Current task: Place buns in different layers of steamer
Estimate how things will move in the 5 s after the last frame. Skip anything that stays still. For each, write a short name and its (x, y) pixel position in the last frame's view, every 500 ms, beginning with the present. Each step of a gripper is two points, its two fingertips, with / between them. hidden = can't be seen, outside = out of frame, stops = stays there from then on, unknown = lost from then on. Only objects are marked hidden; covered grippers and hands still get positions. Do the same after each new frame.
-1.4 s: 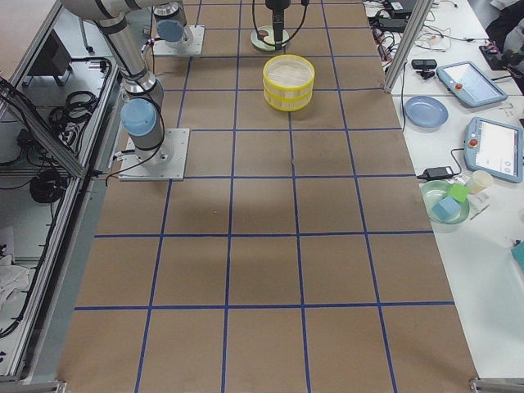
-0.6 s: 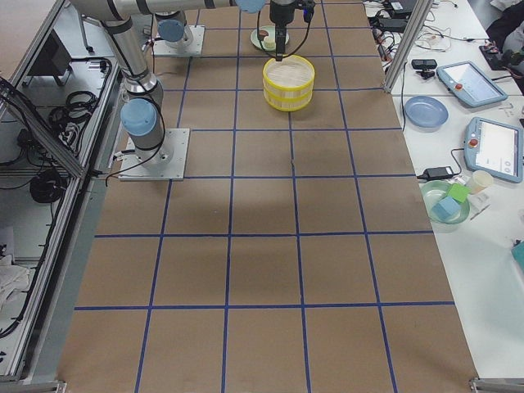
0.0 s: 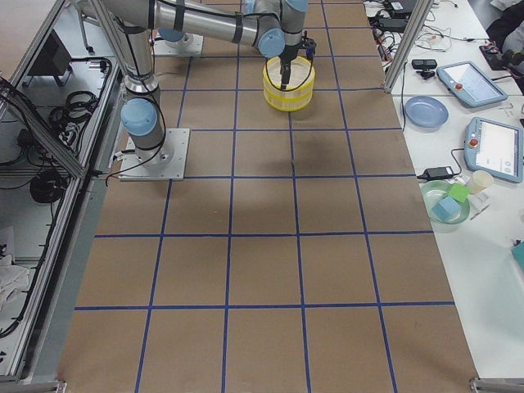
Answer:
yellow steamer layer: (288, 77) (288, 77) (288, 76) (288, 78) (287, 87) (286, 96) (286, 98) (285, 101) (286, 99) (285, 85) (291, 78)
left gripper: (283, 90)/(283, 84) (285, 90)/(285, 84) (287, 89)/(287, 85) (289, 91)/(290, 88) (292, 104)/(293, 101) (295, 114)/(295, 111) (294, 118)/(295, 114) (293, 121)/(294, 118) (293, 118)/(294, 115) (290, 104)/(291, 101) (294, 95)/(295, 92)
right gripper: outside outside outside (266, 40)/(275, 40) (273, 48)/(282, 48) (279, 57)/(288, 57) (284, 69)/(293, 69) (290, 81)/(299, 81) (289, 78)/(299, 78) (286, 58)/(296, 58) (277, 42)/(288, 42)

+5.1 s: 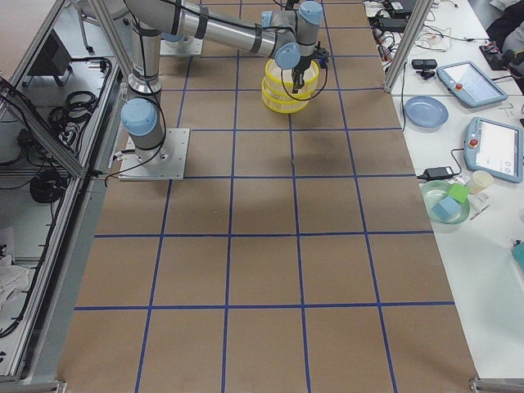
left gripper: (295, 93)/(296, 90) (292, 94)/(293, 91) (290, 95)/(290, 92) (288, 97)/(289, 93) (290, 98)/(291, 93) (292, 98)/(293, 92) (293, 95)/(294, 88) (294, 91)/(294, 84) (294, 87)/(294, 80) (288, 75)/(288, 69) (282, 64)/(283, 58)
right gripper: (276, 39)/(287, 39) (269, 37)/(279, 37) (263, 35)/(272, 35) (261, 34)/(270, 34) (266, 37)/(274, 37) (274, 41)/(282, 41) (279, 53)/(288, 53) (285, 65)/(294, 65) (290, 75)/(300, 75) (291, 67)/(301, 67) (292, 58)/(302, 58)

